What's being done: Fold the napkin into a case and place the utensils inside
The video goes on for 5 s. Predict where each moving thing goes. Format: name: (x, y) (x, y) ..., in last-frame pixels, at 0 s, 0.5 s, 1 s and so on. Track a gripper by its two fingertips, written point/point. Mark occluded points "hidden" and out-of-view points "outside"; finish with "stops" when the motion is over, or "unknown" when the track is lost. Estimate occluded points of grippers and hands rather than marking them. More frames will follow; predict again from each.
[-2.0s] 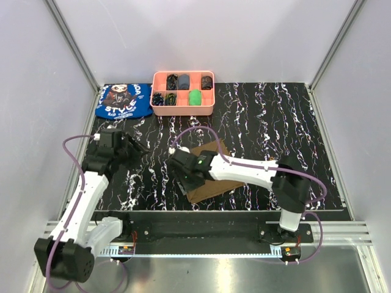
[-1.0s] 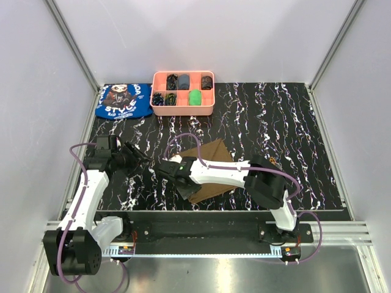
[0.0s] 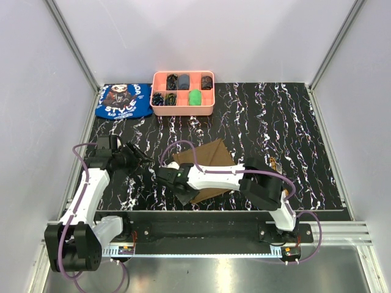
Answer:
brown napkin: (207, 171) (207, 170) (208, 168) (208, 167) (205, 167) (196, 167) (180, 172) (163, 178) (161, 180) (165, 180) (168, 180)
robot's left gripper: (145, 170)/(152, 160) (153, 173)/(161, 163) (171, 170)/(179, 159) (175, 165)/(183, 154) (179, 162)/(182, 159) (169, 149)/(169, 149) (109, 134)/(109, 134) (163, 150)/(163, 150) (190, 150)/(196, 147) (179, 147)/(188, 144) (181, 187)/(190, 186)
robot's right gripper: (187, 202)/(193, 198) (192, 198)/(192, 198) (194, 189)/(194, 189) (194, 188)/(194, 188) (195, 186)/(195, 186) (180, 185)/(180, 185) (111, 188)/(111, 188) (167, 193)/(167, 193) (193, 205)/(196, 205) (197, 183)/(209, 184) (197, 166)/(201, 166)

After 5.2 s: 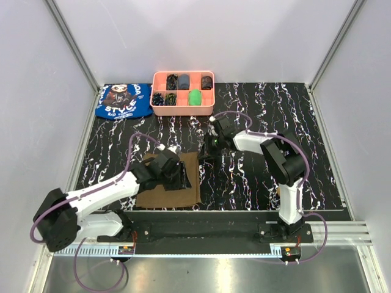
brown napkin: (169, 180) (169, 180) (169, 180) (170, 180) (171, 180) (172, 181) (172, 181) (182, 178) (193, 176) stops
robot's left gripper: (182, 188)/(191, 187) (197, 196)/(203, 196) (193, 198)/(199, 198) (192, 200)/(196, 200) (198, 196)/(198, 196) (199, 196)/(202, 196) (170, 168)/(177, 166) (148, 164)/(159, 160) (158, 164)/(168, 160) (126, 165)/(139, 154) (117, 167)/(132, 153)
robot's right gripper: (198, 158)/(201, 159) (208, 181)/(213, 182) (199, 197)/(204, 198) (199, 197)/(202, 198) (200, 199)/(200, 200) (201, 200)/(202, 200) (200, 198)/(207, 200) (205, 195)/(206, 195) (224, 187)/(236, 190) (183, 177)/(198, 174) (163, 200)/(172, 196)

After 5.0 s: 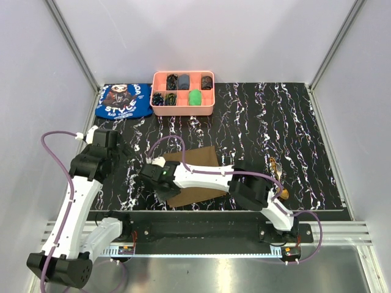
brown napkin: (193, 176) (193, 176) (193, 176) (194, 175) (194, 175) (196, 174) (201, 172) (202, 170) (202, 171) (204, 171) (208, 170)
robot's left gripper: (117, 168)/(132, 154) (114, 172)/(129, 157) (114, 172)/(128, 157) (115, 172)/(130, 157) (115, 172)/(130, 157) (122, 173)/(136, 159) (147, 173)/(159, 161) (161, 172)/(172, 161) (168, 163)/(171, 161) (175, 158)/(175, 158) (181, 154)/(181, 154)
robot's right gripper: (163, 200)/(172, 196) (163, 202)/(172, 198) (171, 198)/(171, 198) (169, 200)/(176, 196) (169, 202)/(178, 197) (175, 199)/(175, 199) (183, 192)/(183, 192) (186, 185)/(186, 185) (188, 187)/(188, 187) (195, 197)/(195, 197) (204, 189)/(204, 189)

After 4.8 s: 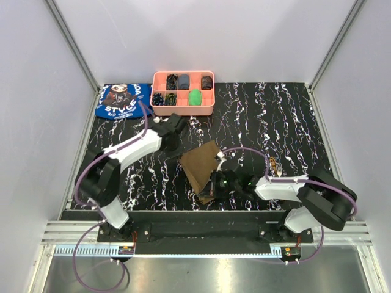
brown napkin: (206, 171) (209, 169) (194, 172) (188, 173) (193, 170) (194, 170) (196, 169) (199, 162) (201, 163) stops
robot's left gripper: (179, 157)/(179, 157) (182, 152)/(182, 152) (162, 159)/(162, 159) (158, 159)/(158, 159) (171, 154)/(171, 154) (176, 155)/(176, 155) (180, 152)/(180, 152) (182, 141)/(182, 141) (185, 141)/(185, 141) (188, 143)/(189, 143) (191, 144)/(192, 144)
robot's right gripper: (200, 196)/(200, 196) (209, 185)/(209, 185) (183, 198)/(183, 198) (177, 197)/(177, 197) (194, 192)/(194, 192) (198, 192)/(198, 192) (200, 192)/(202, 192) (207, 175)/(216, 178) (205, 163)/(206, 163) (199, 153)/(199, 153) (201, 153)/(201, 154)

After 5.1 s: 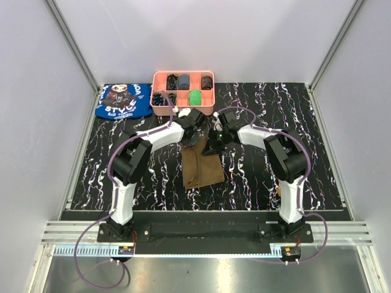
robot's left gripper: (192, 144)/(192, 144) (192, 144)/(193, 144) (192, 144)/(193, 144) (192, 144)/(196, 143) (186, 136)/(197, 134) (190, 165)/(200, 167) (193, 168)/(204, 171) (193, 171)/(203, 175) (198, 175)/(198, 175) (199, 174)/(199, 174) (203, 174)/(203, 174)
robot's right gripper: (202, 154)/(203, 155) (199, 166)/(208, 171) (191, 171)/(198, 175) (195, 172)/(195, 172) (197, 170)/(197, 170) (198, 170)/(198, 170) (199, 170)/(199, 170) (199, 170)/(199, 170) (198, 169)/(200, 170) (207, 161)/(207, 162) (208, 162)/(208, 162)

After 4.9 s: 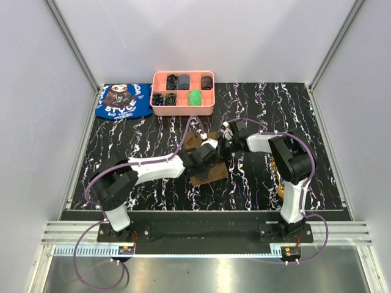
robot's left gripper: (203, 174)/(203, 174) (204, 173)/(204, 173) (198, 165)/(206, 166) (194, 147)/(195, 147) (200, 146)/(200, 146) (195, 125)/(198, 124) (191, 130)/(195, 131) (194, 132)/(198, 133) (196, 134)/(197, 134) stops
robot's right gripper: (207, 162)/(207, 162) (204, 157)/(205, 158) (203, 167)/(203, 167) (203, 166)/(203, 166) (203, 162)/(205, 162) (202, 165)/(206, 167) (202, 173)/(209, 175) (202, 174)/(209, 176) (202, 174)/(209, 176) (205, 175)/(206, 175) (211, 180)/(211, 180)

